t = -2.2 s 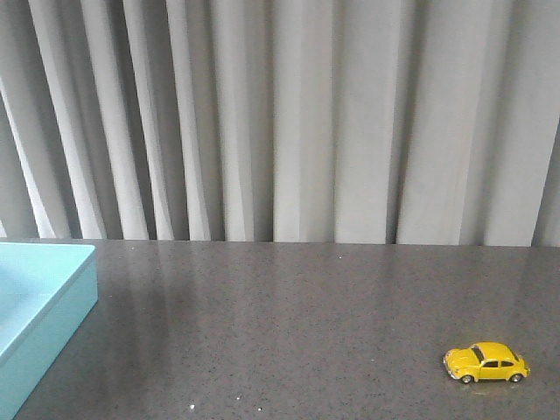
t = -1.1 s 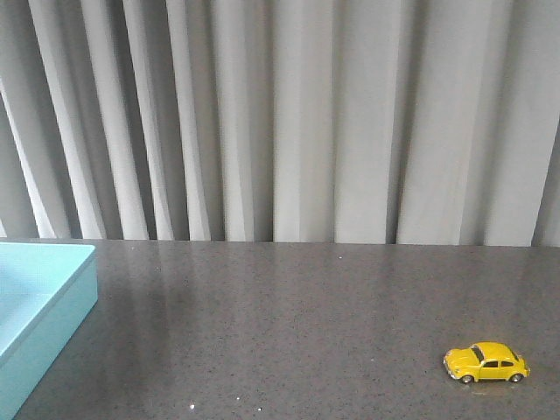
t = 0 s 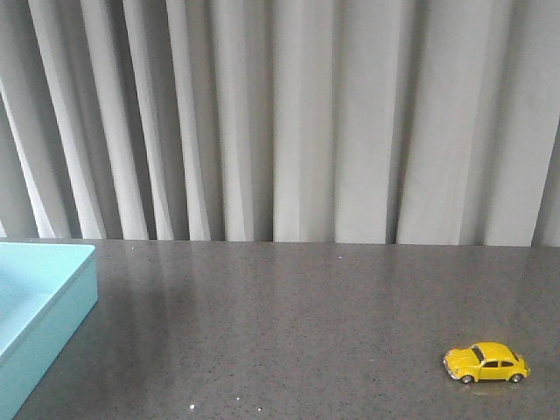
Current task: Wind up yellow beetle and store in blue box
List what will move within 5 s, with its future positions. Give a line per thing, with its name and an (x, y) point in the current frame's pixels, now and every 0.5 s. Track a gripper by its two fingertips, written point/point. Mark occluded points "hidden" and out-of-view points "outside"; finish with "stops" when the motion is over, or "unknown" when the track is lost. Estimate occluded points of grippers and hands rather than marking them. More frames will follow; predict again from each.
yellow toy beetle car: (487, 362) (487, 362) (487, 362) (487, 362) (487, 362) (487, 362) (487, 362) (483, 363) (482, 363) (510, 362) hidden
robot's right gripper: outside outside outside outside outside (506, 342)/(558, 343) (483, 333)/(527, 340) (472, 349)/(513, 354) (470, 353)/(509, 359) (494, 353)/(535, 361) outside

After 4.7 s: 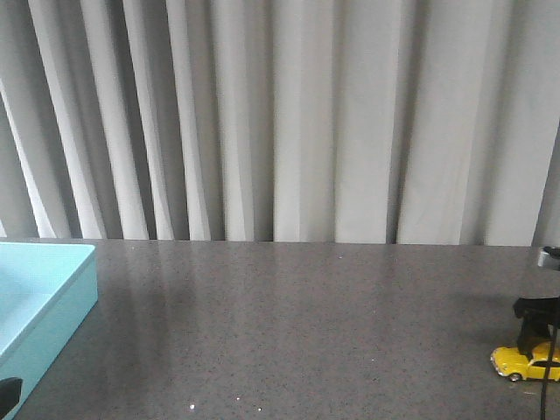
yellow toy beetle car: (534, 362) hidden (557, 361) (388, 348) (152, 333) (119, 332) stops
robot's left gripper: outside outside outside outside outside outside outside outside/(4, 350) (23, 261)/(65, 290) (103, 284)/(120, 316) (111, 302)/(120, 331)
robot's right gripper: (527, 355)/outside outside outside (544, 234)/outside (506, 353)/(558, 345) outside stops

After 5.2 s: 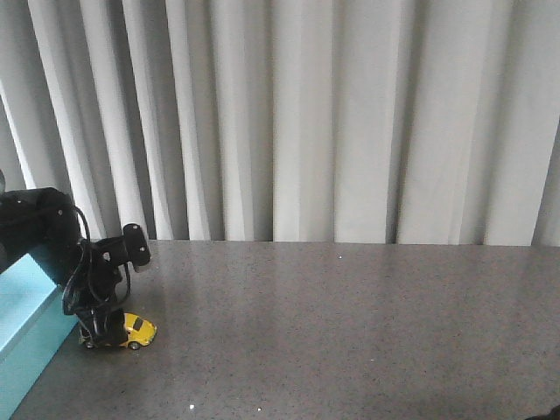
yellow toy beetle car: (119, 332) (120, 332) (113, 303) (106, 275) hidden hidden hidden hidden (6, 330) stops
robot's left gripper: (112, 309)/(120, 337) (118, 323)/(125, 350) (124, 327)/(128, 345) (121, 281)/(129, 298) (3, 237)/(26, 249) outside outside outside outside outside outside

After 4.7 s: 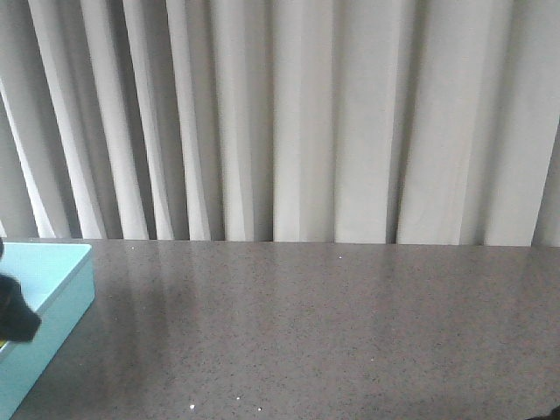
robot's left gripper: outside/(18, 313) outside outside outside outside outside outside stops

